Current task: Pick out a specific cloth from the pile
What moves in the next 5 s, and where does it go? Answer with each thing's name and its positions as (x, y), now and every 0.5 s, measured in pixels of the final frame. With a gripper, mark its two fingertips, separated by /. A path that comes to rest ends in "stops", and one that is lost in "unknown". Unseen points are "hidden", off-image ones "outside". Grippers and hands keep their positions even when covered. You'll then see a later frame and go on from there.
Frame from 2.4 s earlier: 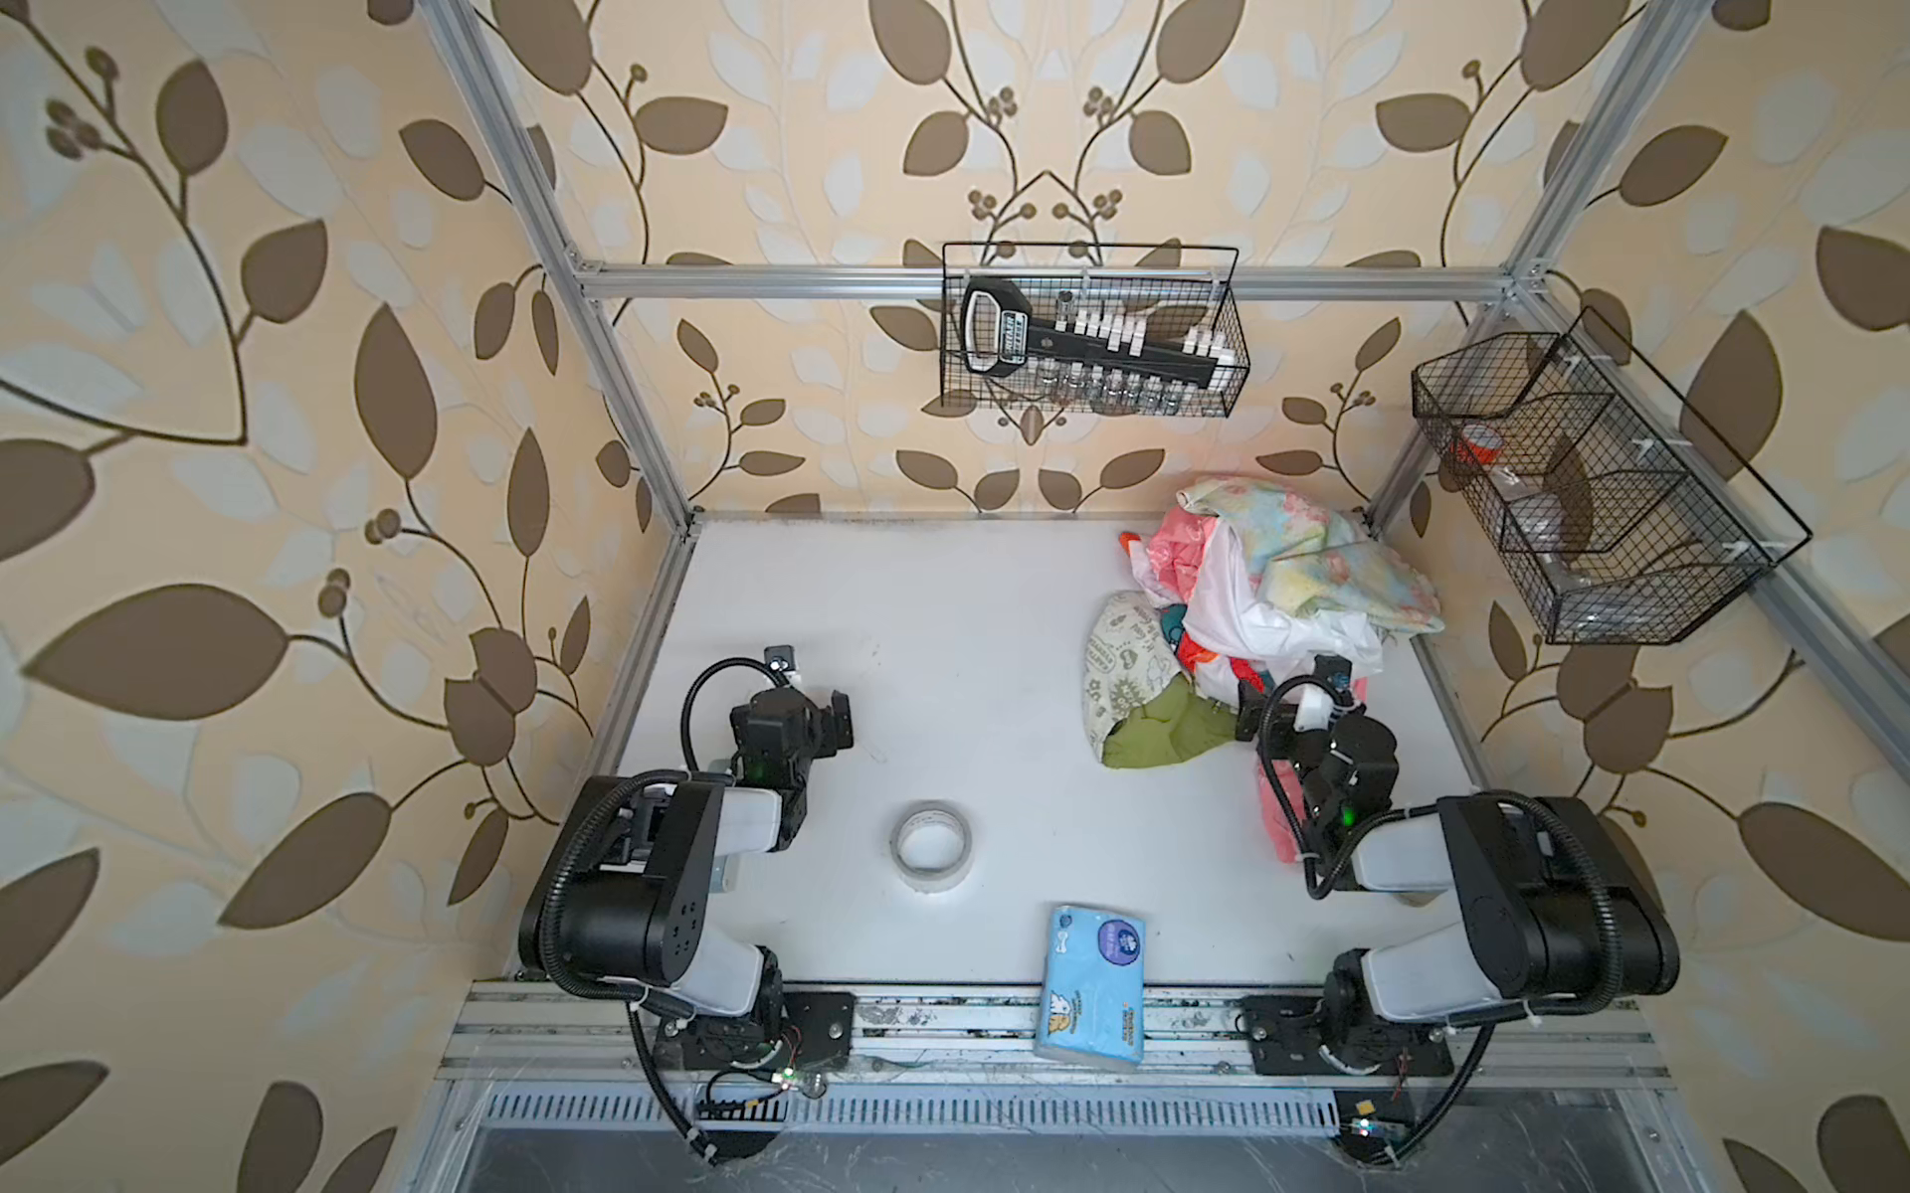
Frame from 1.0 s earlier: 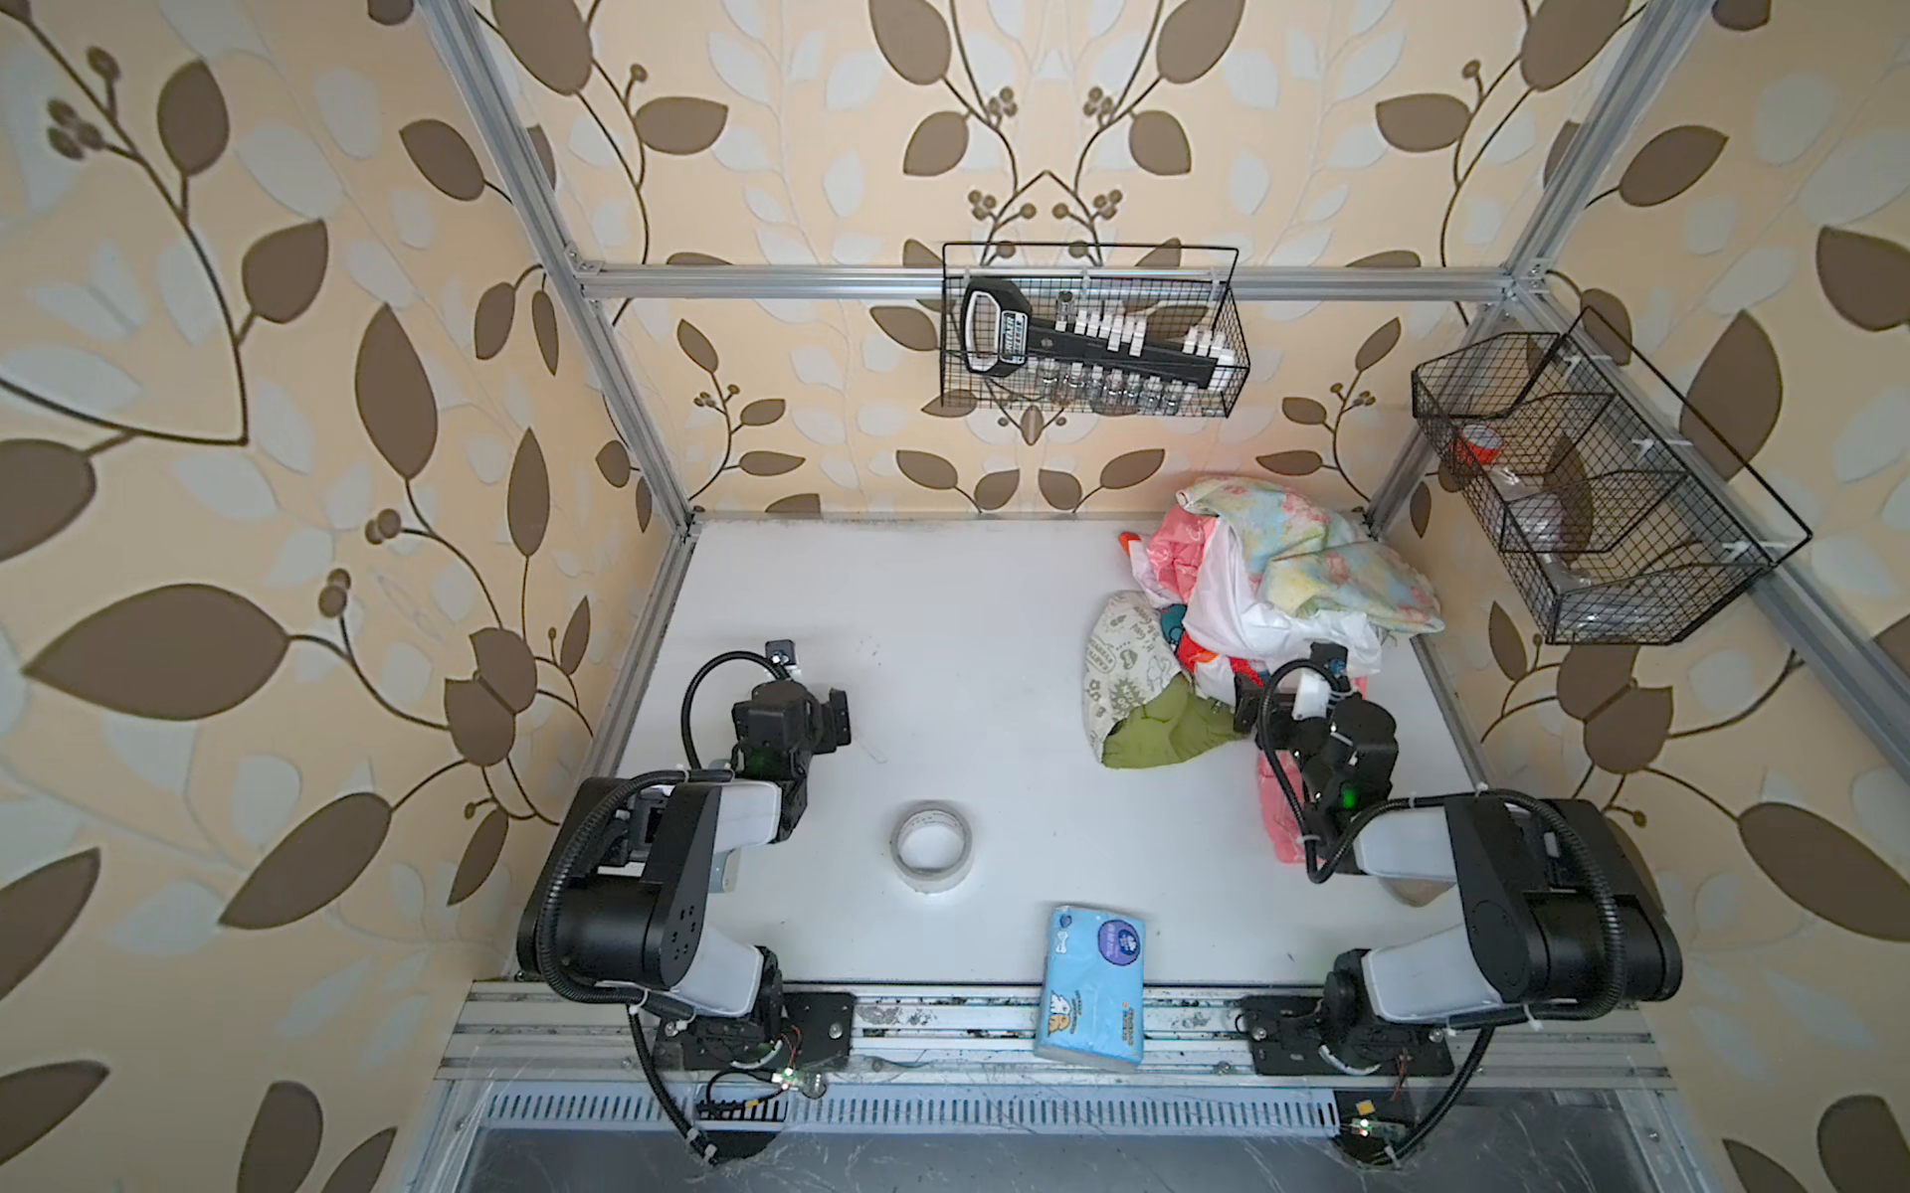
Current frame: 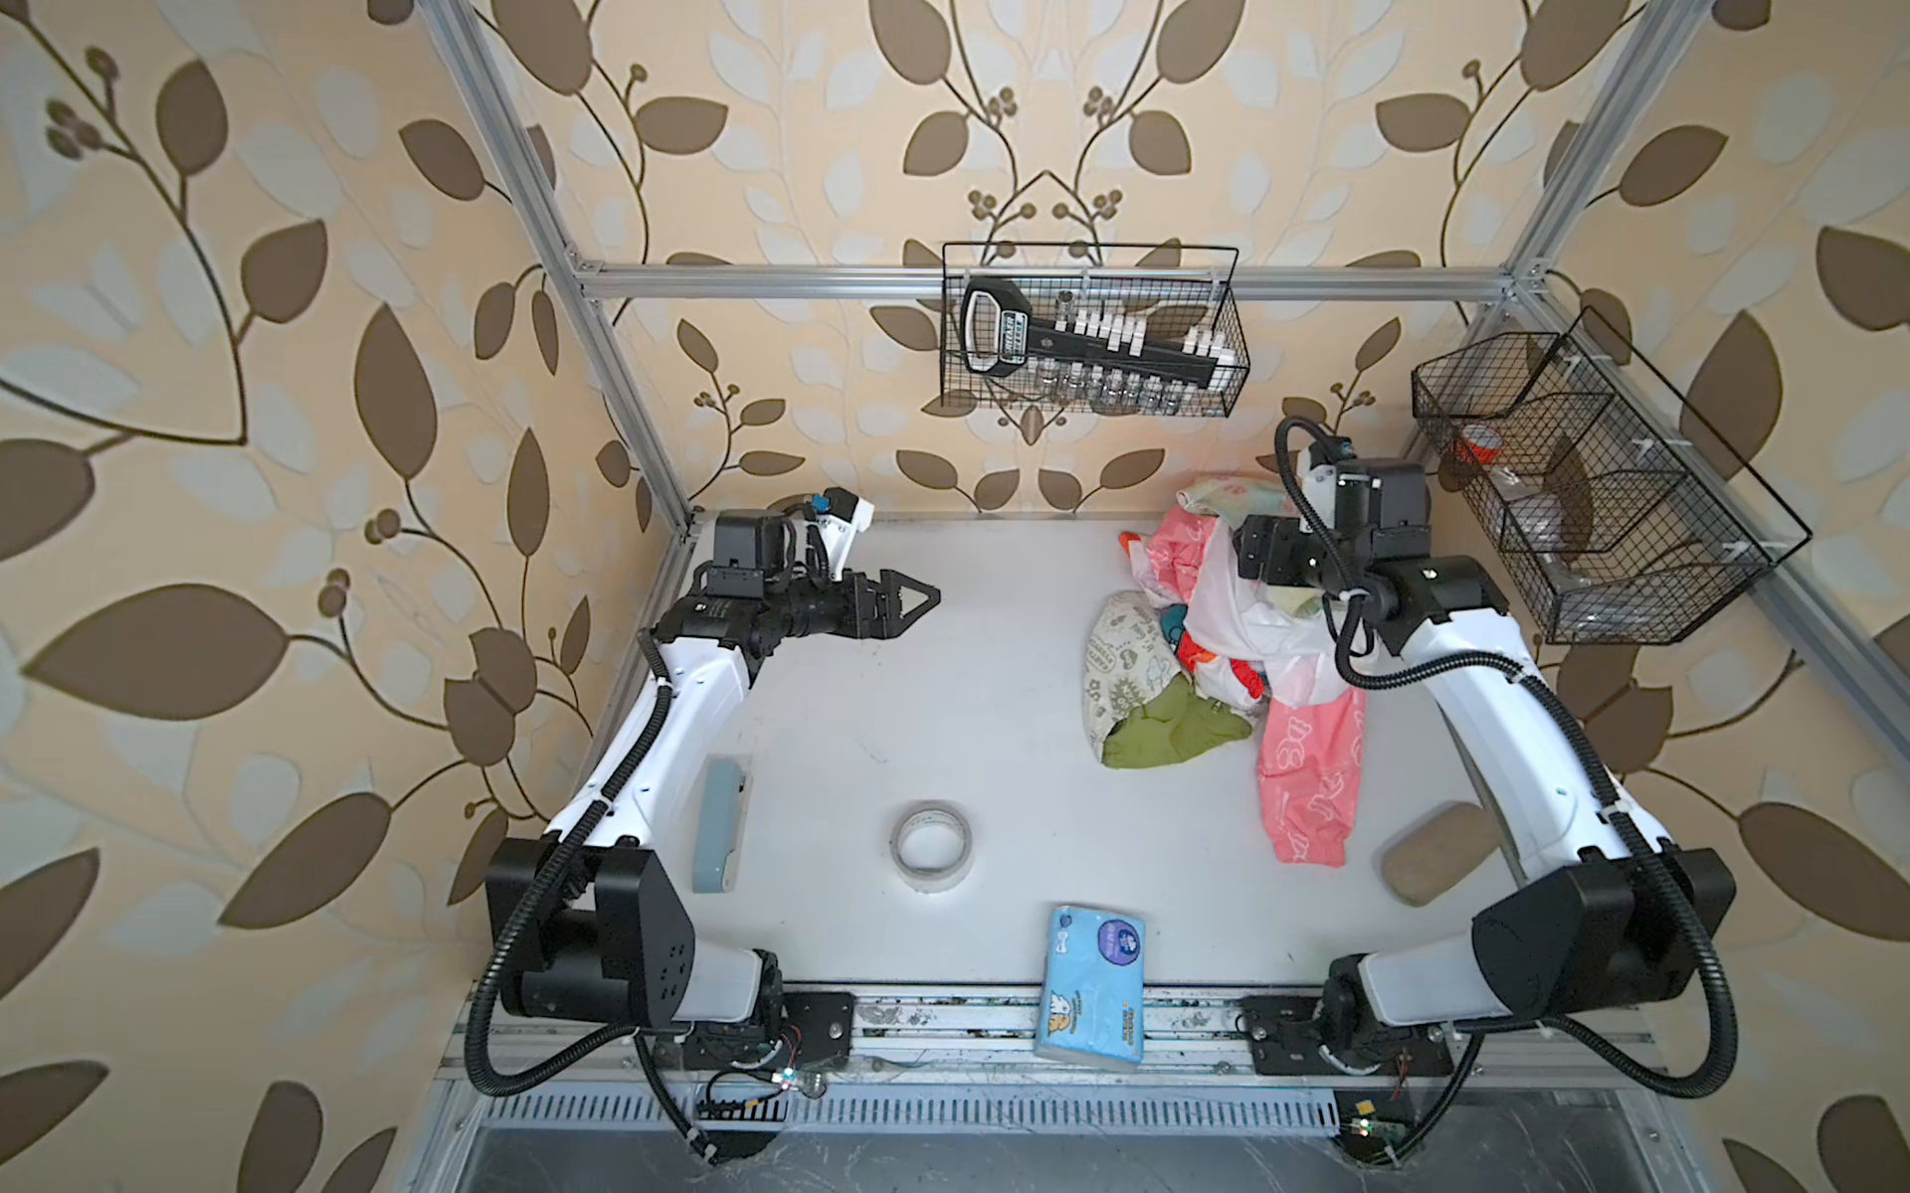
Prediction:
white and rainbow shirt: (1256, 620) (1256, 620) (1256, 620) (1256, 620) (1256, 620) (1253, 620) (1253, 611) (1255, 594) (1261, 564) (1273, 530) (1283, 512)
pink garment: (1271, 674) (1271, 674) (1271, 674) (1271, 674) (1271, 674) (1271, 674) (1271, 667) (1268, 648) (1273, 612) stops
olive and cream patterned garment: (1155, 689) (1155, 689) (1155, 689) (1155, 689) (1155, 689) (1155, 689) (1155, 689) (1155, 687) (1156, 684) (1169, 696) (1196, 734)
pastel floral cloth: (1319, 555) (1319, 555) (1319, 555) (1319, 555) (1319, 555) (1319, 555) (1319, 550) (1327, 544) (1340, 539) (1354, 540) (1366, 549)
robot's left gripper: (893, 583)/(938, 595) (938, 610)/(974, 618) (954, 618)/(989, 627) stops
robot's right gripper: (1235, 539)/(1306, 543) (1209, 655)/(1250, 661) (1213, 689)/(1249, 696) (1221, 686)/(1263, 694) (1216, 667)/(1258, 675) (1234, 669)/(1236, 670) (1244, 645)/(1246, 645) (1288, 508)/(1290, 508) (1311, 533)/(1313, 534) (1381, 375)/(1383, 376) (1419, 279)/(1422, 280)

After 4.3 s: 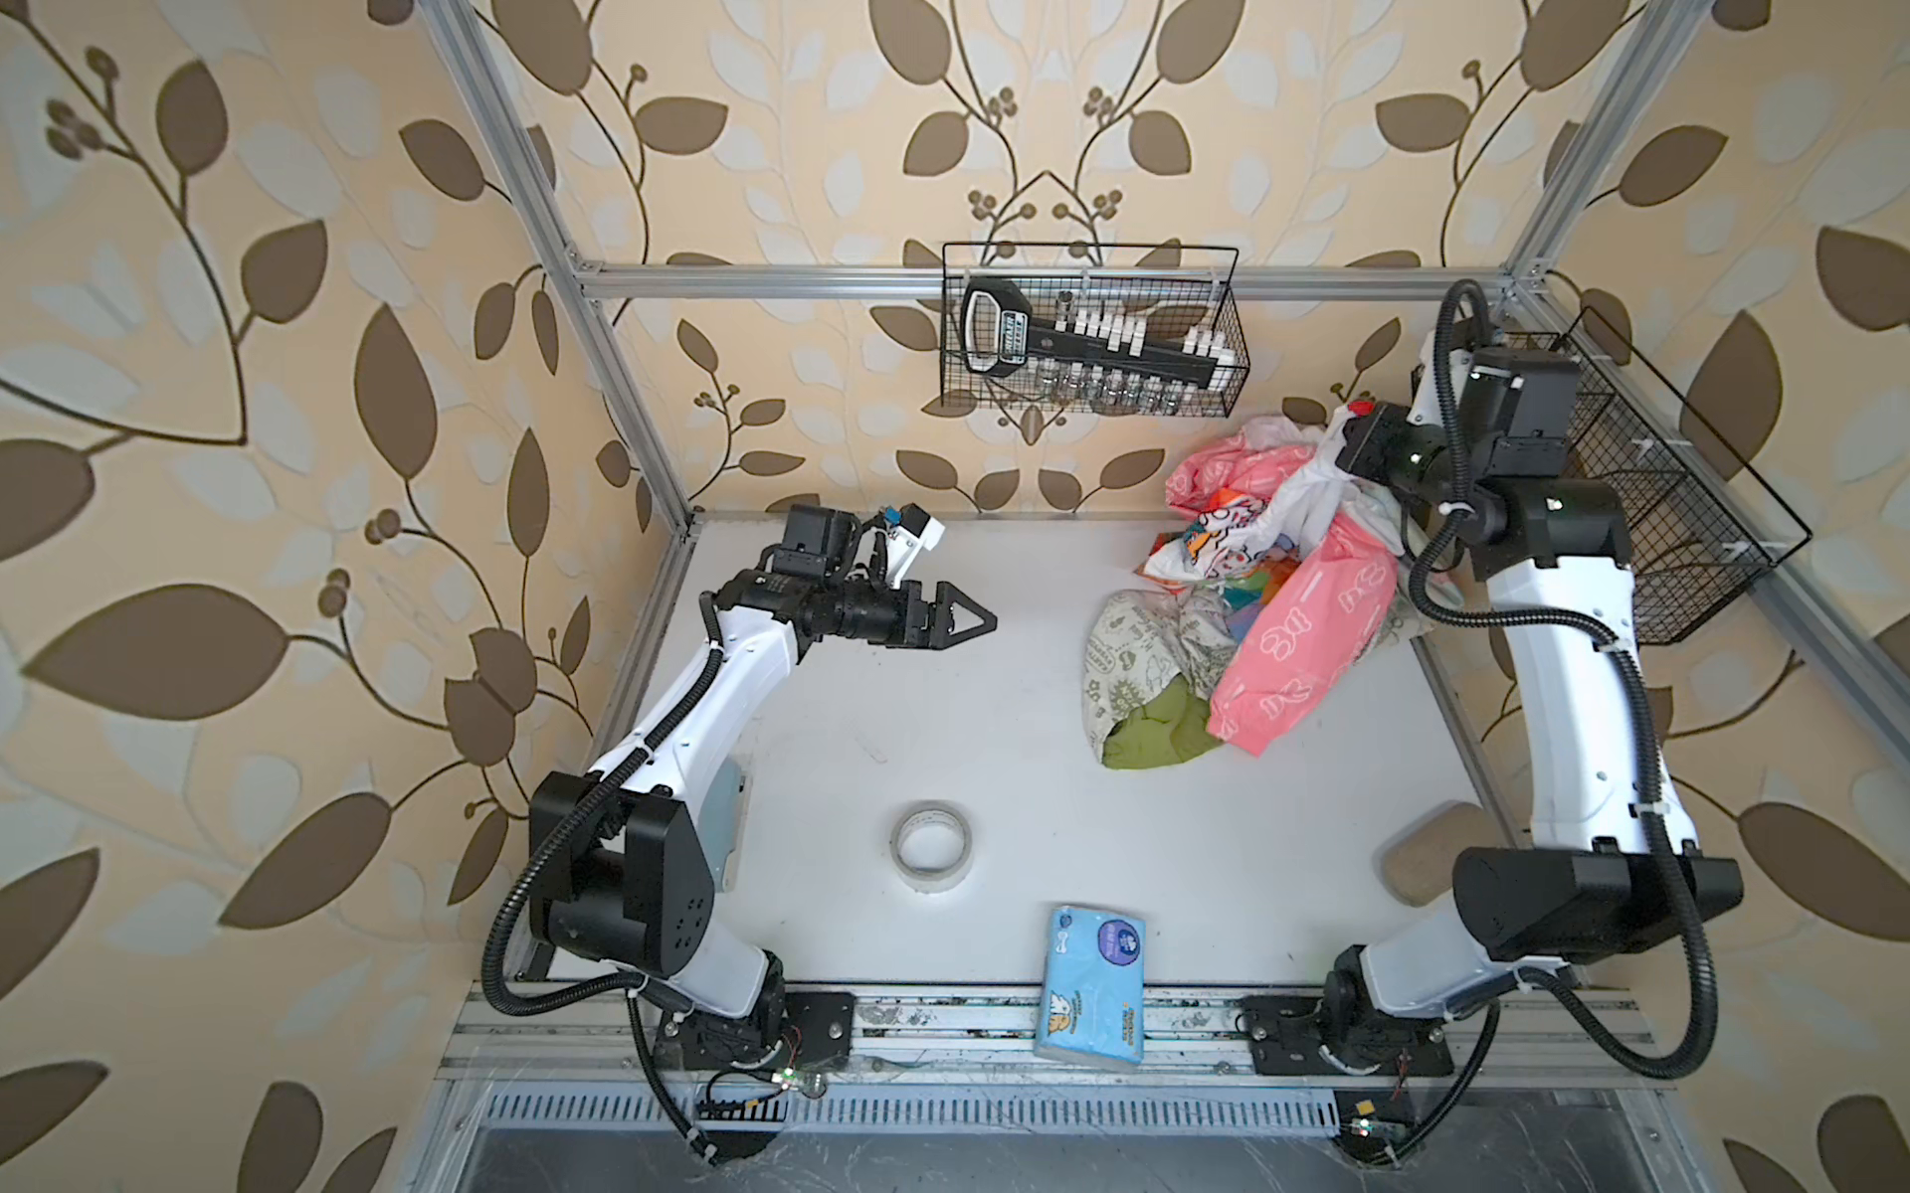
white and rainbow shirt: (1268, 537) (1279, 519) (1289, 501) (1301, 477) (1233, 486) (1097, 565) (1068, 637) (1068, 669) (1063, 673) (1060, 673) (1048, 669)
olive and cream patterned garment: (1158, 680) (1185, 719) (1212, 758) stops
robot's left gripper: (960, 616)/(996, 623) (960, 616)/(996, 623) (959, 615)/(996, 622) (958, 614)/(995, 621) (941, 617)/(985, 627) (905, 624)/(960, 641) (910, 630)/(965, 642) (924, 623)/(974, 634) stops
robot's right gripper: (1348, 426)/(1350, 427) (1409, 319)/(1411, 320) (1461, 204)/(1463, 204) (1578, 51)/(1581, 50) (1421, 25)/(1423, 23) (1151, 149)/(1153, 148) (1087, 391)/(1088, 391) (1076, 581)/(1077, 581) (1077, 664)/(1107, 664) (1051, 679)/(1086, 682) (1040, 669)/(1042, 669)

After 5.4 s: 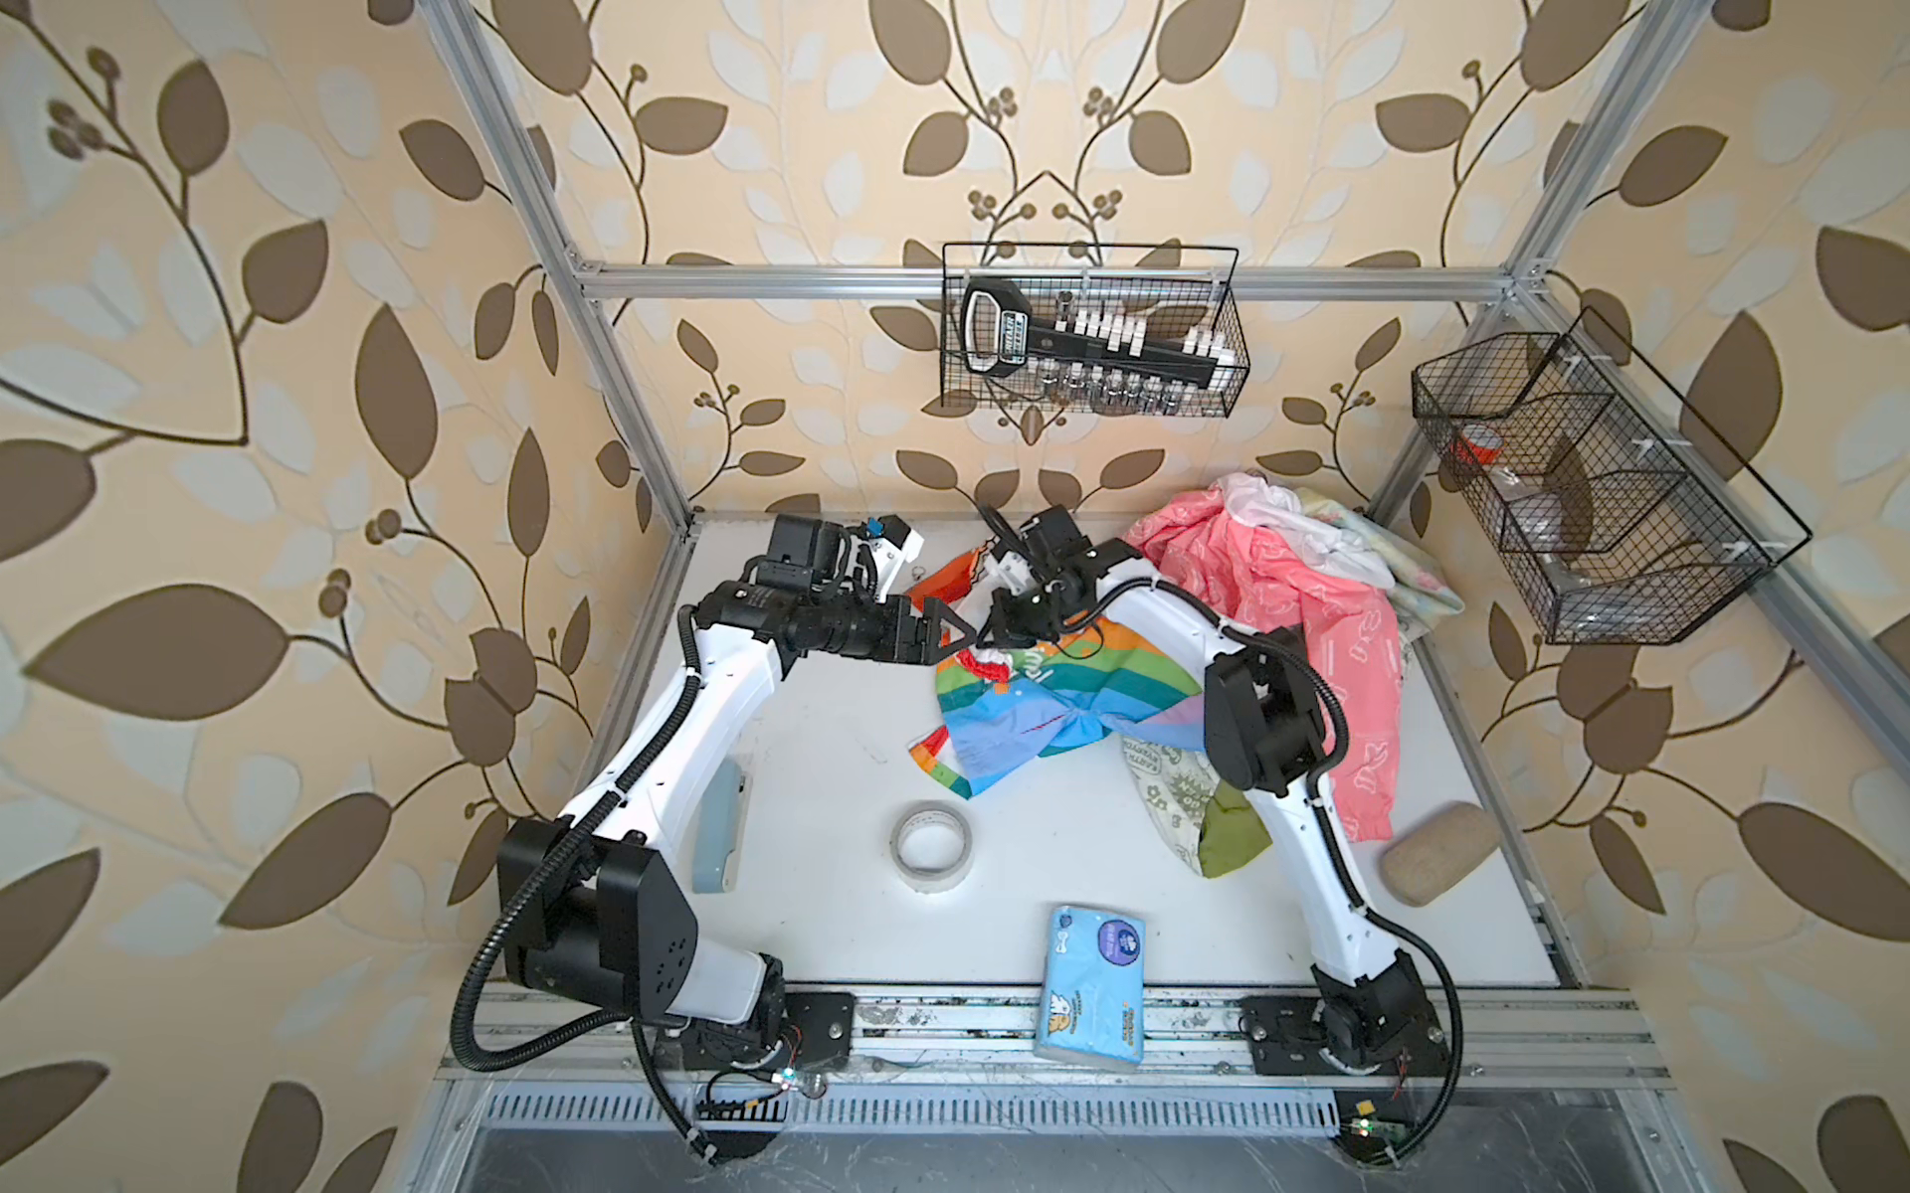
white and rainbow shirt: (1036, 662) (991, 665) (982, 668) (973, 671) (967, 671) (880, 647) (868, 638) stops
robot's left gripper: (926, 625)/(976, 634) (926, 643)/(974, 650) (925, 644)/(974, 650) (925, 633)/(974, 642) (923, 633)/(973, 642) (913, 640)/(965, 650) (907, 647)/(961, 655) (881, 627)/(944, 640) (778, 697)/(853, 701) (768, 701)/(841, 699) (753, 702)/(824, 694)
robot's right gripper: (979, 643)/(981, 643) (931, 674)/(932, 674) (908, 630)/(927, 637) (1013, 657)/(1034, 658) (1014, 710)/(1033, 710) (911, 677)/(925, 680) (875, 676)/(892, 681) (923, 599)/(964, 598) (1210, 644)/(1281, 656) (1242, 696)/(1317, 703) (1253, 678)/(1326, 685)

